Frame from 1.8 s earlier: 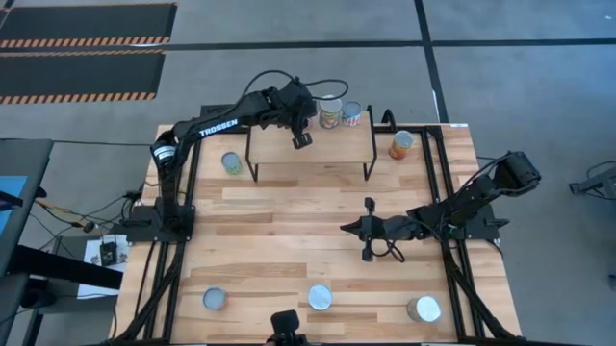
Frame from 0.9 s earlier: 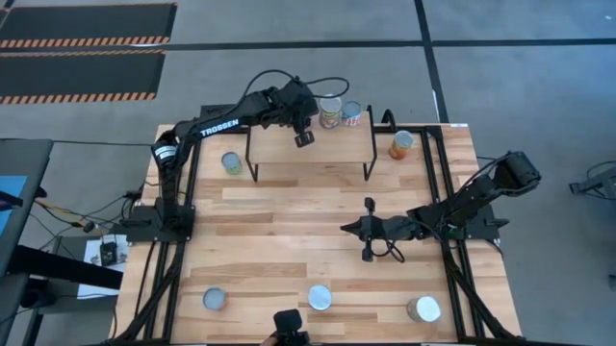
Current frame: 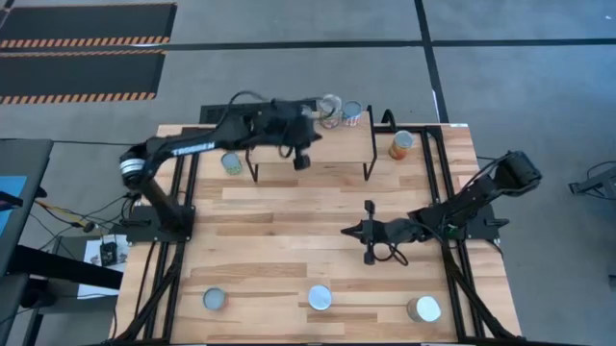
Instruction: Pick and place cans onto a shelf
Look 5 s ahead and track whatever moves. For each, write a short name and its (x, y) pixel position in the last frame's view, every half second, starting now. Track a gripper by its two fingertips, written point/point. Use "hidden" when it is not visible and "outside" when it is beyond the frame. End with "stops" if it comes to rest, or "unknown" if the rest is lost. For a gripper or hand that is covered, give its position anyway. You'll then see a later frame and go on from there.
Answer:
tall orange-label can: (400, 145) (400, 145) (400, 145) (400, 145) (400, 145) (400, 145) (403, 157) (366, 190) (324, 218) (309, 209) (307, 208)
robot's left gripper: (321, 137)/(321, 138) (297, 186)/(297, 186) (283, 194)/(283, 194) (282, 192)/(282, 193) (281, 192)/(281, 192) (281, 192)/(281, 192) (281, 192)/(281, 192) (281, 194)/(281, 194) (281, 196)/(281, 196) stops
robot's right gripper: (341, 232)/(341, 231) (361, 215)/(361, 214) (398, 164)/(398, 164) (398, 149)/(401, 144) (396, 150)/(400, 143) (399, 144)/(399, 143) (403, 152)/(403, 152) (374, 209)/(374, 208) (323, 221)/(323, 221) (308, 217)/(308, 216) (315, 219)/(314, 212)

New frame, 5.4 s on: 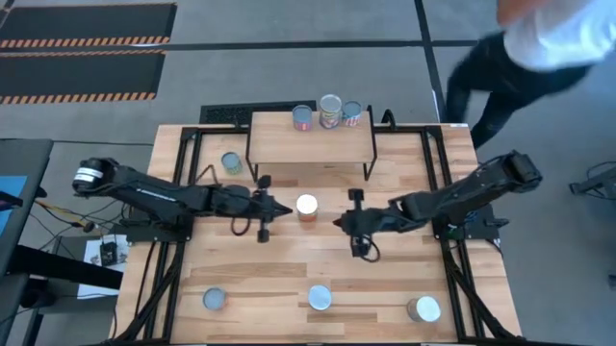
tall orange-label can: (307, 208) (307, 208) (307, 208) (306, 207) (285, 175) (275, 122) (276, 113) stops
robot's left gripper: (293, 211)/(293, 211) (308, 210)/(308, 215) (308, 210)/(308, 214) (307, 211)/(307, 212) (278, 174)/(278, 174) (275, 120)/(275, 120) (280, 111)/(280, 111) (278, 110)/(278, 110) (277, 109)/(278, 111) (274, 105)/(276, 109) (291, 131)/(292, 132)

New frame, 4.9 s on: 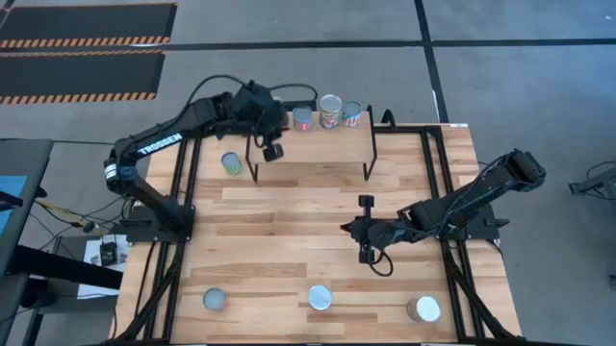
small red-label can: (215, 299) (215, 299) (215, 299) (215, 299) (215, 299) (215, 299) (252, 270) (292, 230) (302, 232) stops
robot's left gripper: (286, 125)/(287, 127) (292, 165)/(292, 165) (269, 211)/(269, 211) (245, 260)/(244, 263) (226, 283)/(224, 292) (218, 286)/(217, 293) (242, 247)/(242, 248) (288, 222)/(288, 222) (301, 221)/(301, 222) (301, 213)/(302, 219) (281, 222)/(281, 223)
robot's right gripper: (341, 229)/(341, 228) (328, 228)/(328, 228) (332, 225)/(332, 224) (332, 225)/(332, 224) (332, 226)/(332, 226) (333, 230)/(333, 230) (333, 229)/(333, 229) (334, 230)/(334, 229) (335, 230)/(335, 229) (334, 231)/(334, 227) (319, 238)/(318, 231)

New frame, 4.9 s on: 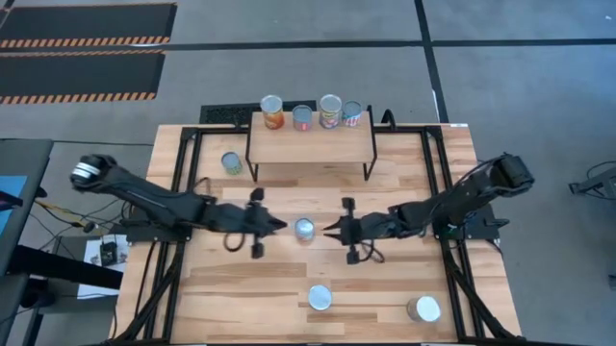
small red-label can: (304, 230) (304, 230) (305, 228) hidden hidden hidden hidden hidden (301, 140) stops
robot's left gripper: (288, 223)/(288, 224) (261, 210)/(261, 211) (258, 203)/(258, 204) (258, 198)/(258, 199) (258, 198)/(258, 199) (258, 198)/(258, 199) (258, 198)/(258, 199) (258, 198)/(258, 199) (259, 202)/(259, 203) (259, 208)/(259, 209) (259, 210)/(259, 211)
robot's right gripper: (324, 234)/(323, 229) (310, 243)/(307, 231) (308, 233)/(308, 231) (298, 180)/(298, 180) (303, 149)/(303, 148) (300, 150)/(300, 149) (299, 149)/(300, 144) (299, 152)/(300, 144) (314, 215)/(314, 215) (327, 291)/(325, 287) (330, 312)/(325, 301)

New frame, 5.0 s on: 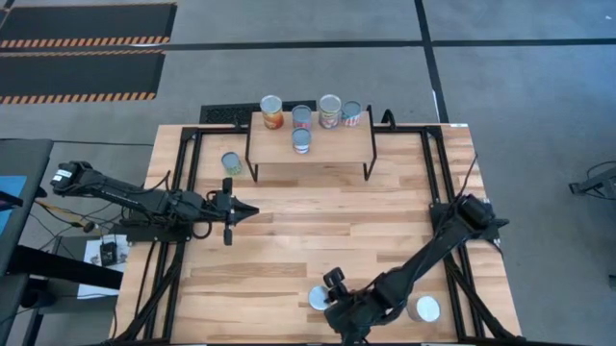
tall orange-label can: (320, 297) (321, 282) (291, 222) (288, 200) (289, 201) (291, 202) (291, 202) (291, 202) (291, 202) (291, 202) (287, 193)
robot's left gripper: (259, 210)/(259, 211) (259, 209)/(259, 210) (259, 209)/(259, 210) (259, 209)/(259, 210) (259, 209)/(259, 210) (259, 209)/(259, 210) (259, 209)/(259, 210) (259, 218)/(259, 219) (275, 221)/(275, 222) (293, 208)/(294, 214) (295, 202)/(296, 206)
robot's right gripper: (330, 312)/(325, 301) (324, 293)/(324, 292) (294, 232)/(294, 232) (289, 206)/(289, 206) (293, 205)/(293, 204) (292, 207)/(292, 207) (288, 208)/(286, 200) (301, 210)/(301, 209) (317, 222)/(317, 222) (329, 222)/(329, 221) (330, 225)/(330, 225)

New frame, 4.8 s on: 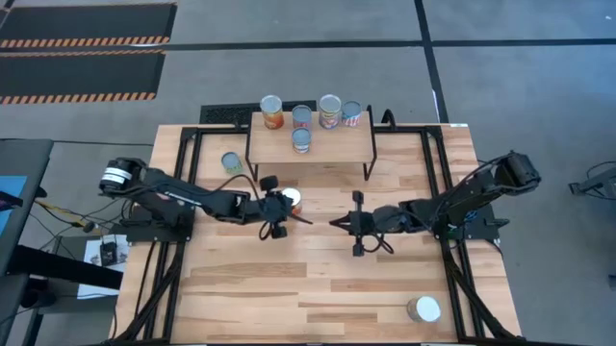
tall orange-label can: (291, 202) (281, 179) (272, 157) (269, 137) (271, 133) stops
robot's left gripper: (293, 200)/(294, 206) (292, 205)/(292, 205) (275, 154)/(275, 154) (274, 136)/(274, 136) (277, 132)/(277, 132) (278, 131)/(278, 132) (277, 129)/(279, 133) (281, 148)/(283, 153) (281, 212)/(281, 212) stops
robot's right gripper: (329, 224)/(329, 223) (329, 225)/(329, 224) (329, 225)/(329, 224) (329, 225)/(329, 224) (329, 226)/(329, 225) (329, 226)/(329, 225) (329, 226)/(329, 225) (330, 226)/(330, 226) (340, 242)/(340, 242) (379, 280)/(379, 280) (412, 322)/(415, 315)

